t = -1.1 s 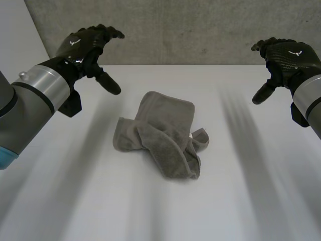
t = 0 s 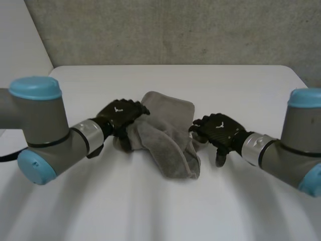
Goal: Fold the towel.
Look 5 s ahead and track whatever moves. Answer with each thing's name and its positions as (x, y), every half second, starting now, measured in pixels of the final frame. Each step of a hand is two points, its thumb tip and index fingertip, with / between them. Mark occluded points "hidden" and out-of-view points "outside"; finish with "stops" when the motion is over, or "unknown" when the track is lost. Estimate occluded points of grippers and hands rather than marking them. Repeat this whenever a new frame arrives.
gray towel: (161, 134) (165, 136) (165, 149) (162, 160) (149, 108) (138, 58) (147, 121) (149, 130) (153, 130) (159, 130) (159, 87)
left five-fingered robot hand: (128, 150)/(148, 113) (128, 141)/(141, 120) (115, 135)/(127, 120) (102, 139)/(114, 125) (77, 86)/(87, 75) (57, 48)/(67, 38) (80, 153)/(94, 131) (79, 161)/(92, 141) (79, 149)/(91, 130) (76, 124)/(85, 107) (68, 73)/(76, 56)
right five-fingered robot hand: (219, 164)/(190, 130) (212, 143)/(197, 126) (217, 145)/(205, 136) (220, 158)/(205, 150) (225, 99)/(213, 90) (237, 46)/(226, 37) (233, 139)/(218, 126) (235, 147)/(222, 136) (239, 136)/(227, 124) (247, 117)/(236, 106) (250, 66)/(240, 53)

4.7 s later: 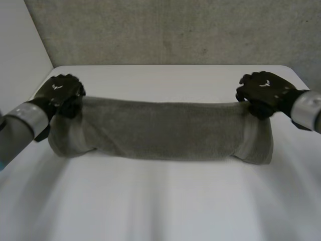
gray towel: (161, 130) (157, 58) (166, 89) (168, 118) (167, 121) (169, 122) (169, 123) (181, 124) (195, 126) (210, 128) (191, 129)
left five-fingered robot hand: (74, 113)/(83, 97) (64, 47)/(71, 28) (66, 93)/(75, 78) (75, 115)/(84, 102) (86, 108)/(94, 95) (91, 110)/(101, 83) (82, 117)/(95, 81) (81, 125)/(94, 88) (82, 134)/(95, 96) (82, 143)/(96, 105) (88, 136)/(101, 95)
right five-fingered robot hand: (250, 109)/(239, 98) (250, 37)/(241, 23) (264, 79)/(256, 67) (257, 106)/(249, 96) (243, 102)/(236, 91) (242, 107)/(228, 81) (249, 109)/(235, 70) (270, 109)/(260, 75) (294, 109)/(288, 84) (318, 109)/(316, 93) (234, 117)/(218, 92)

